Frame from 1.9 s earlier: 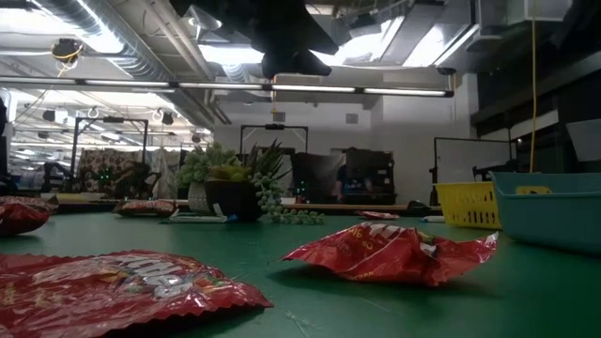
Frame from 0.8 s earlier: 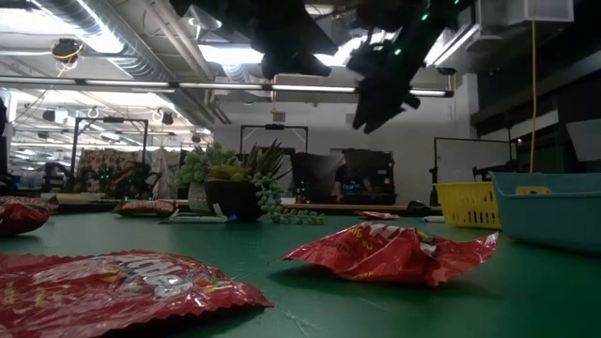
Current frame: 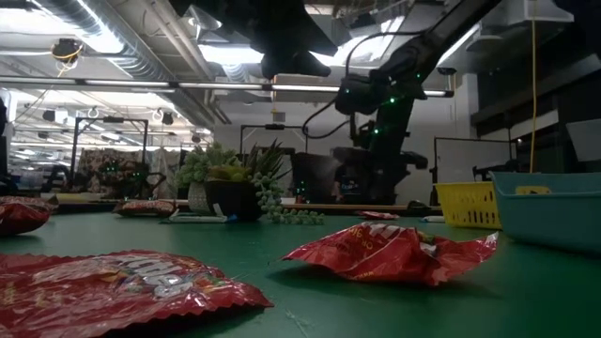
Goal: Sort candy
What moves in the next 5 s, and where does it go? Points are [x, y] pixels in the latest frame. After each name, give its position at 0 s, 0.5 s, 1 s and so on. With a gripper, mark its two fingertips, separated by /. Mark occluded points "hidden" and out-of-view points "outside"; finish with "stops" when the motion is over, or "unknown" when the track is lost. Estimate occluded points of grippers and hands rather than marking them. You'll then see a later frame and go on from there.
robot's right gripper: [363, 197]/[379, 197] [367, 206]/[383, 205] [364, 207]/[380, 207] [364, 207]/[380, 207] [366, 206]/[380, 204] [371, 204]/[384, 200] [370, 198]/[383, 193] [369, 204]/[381, 200] [360, 181]/[372, 180] [368, 200]/[380, 196] [363, 205]/[375, 200]

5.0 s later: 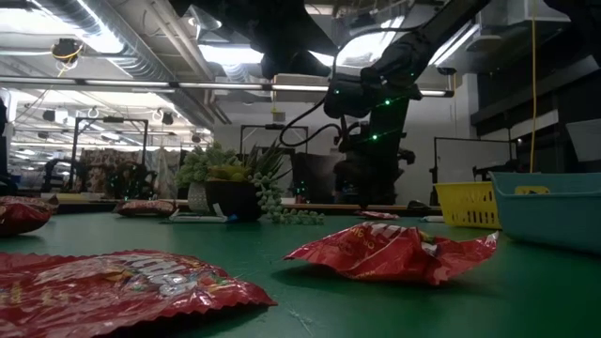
red Skittles packet: [377, 215] [379, 216] [380, 216] [381, 215] [375, 213] [377, 200] [404, 152] hidden hidden hidden hidden
robot's left gripper: [330, 72]/[336, 54] [330, 72]/[336, 53] [330, 72]/[336, 53] [330, 72]/[336, 53] [330, 72]/[336, 53] [327, 59]/[331, 39] stops
robot's right gripper: [363, 205]/[375, 200] [364, 220]/[375, 213] [369, 220]/[372, 218] [370, 217]/[370, 217] [361, 204]/[361, 204] [365, 181]/[365, 181] [396, 106]/[396, 106] outside outside outside outside

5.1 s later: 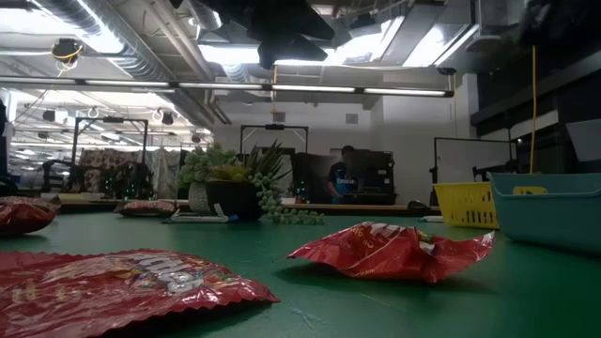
robot's right gripper: outside [452, 105]/[449, 110] [419, 148]/[420, 149] [427, 181]/[429, 182] [438, 206]/[437, 204] [434, 218]/[433, 213] [437, 217]/[436, 213] [435, 219]/[434, 214] [436, 221]/[435, 215] [432, 220]/[432, 217] [431, 219]/[431, 217]

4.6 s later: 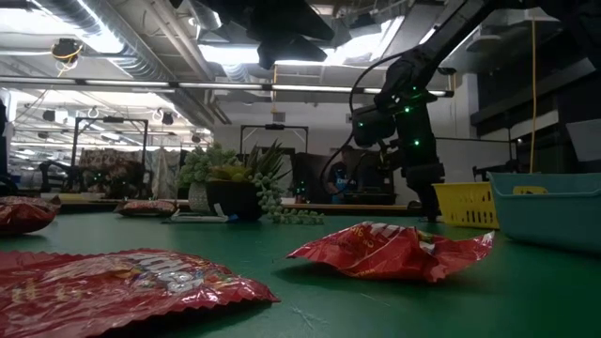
green gum pack: [438, 219] [437, 218] [435, 217] [427, 214] stops
robot's right gripper: [432, 220]/[431, 217] [431, 219]/[431, 217] [432, 218]/[432, 218] [417, 209]/[417, 209] [413, 198]/[413, 198] [418, 197]/[418, 197] [416, 200]/[416, 198] [422, 222]/[422, 215] [422, 224]/[420, 221] [421, 222]/[419, 221] [422, 219]/[420, 218]

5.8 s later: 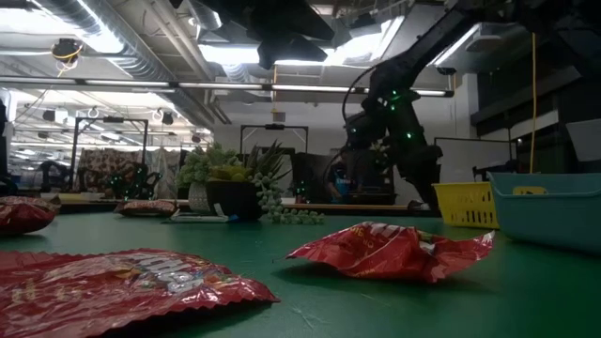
green gum pack: [430, 213] [429, 161] [428, 127] [501, 84] [550, 74] [559, 87] [557, 129] [558, 191] [558, 199] stops
robot's left gripper: [328, 58]/[332, 38] [328, 58]/[332, 38] [328, 56]/[332, 35] [330, 31]/[330, 2] [323, 1]/outside outside [176, 15]/outside outside outside outside outside
robot's right gripper: [436, 208]/[434, 208] [422, 160]/[422, 164] [420, 120]/[417, 129] [489, 55]/[476, 70] [578, 55]/[545, 75] [595, 78]/[559, 96] outside/[537, 104] outside/[531, 106] outside/[530, 106] outside/[535, 106] outside/[547, 79]

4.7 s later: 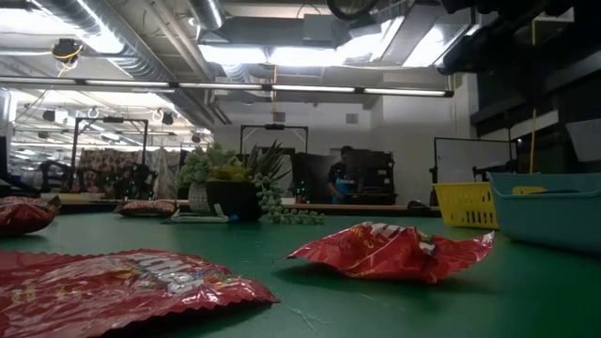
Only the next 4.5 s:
green gum pack: hidden hidden [193, 98] [313, 43] [400, 14] [450, 15] [464, 9] [467, 6] [468, 5] hidden
robot's left gripper: outside outside [201, 111]/[196, 93] [379, 27]/[381, 13] outside [478, 8]/outside outside outside outside outside
robot's right gripper: outside/[546, 102] outside/[540, 58] outside/[514, 35] [518, 23]/[476, 41] outside/[457, 8] outside outside outside outside outside

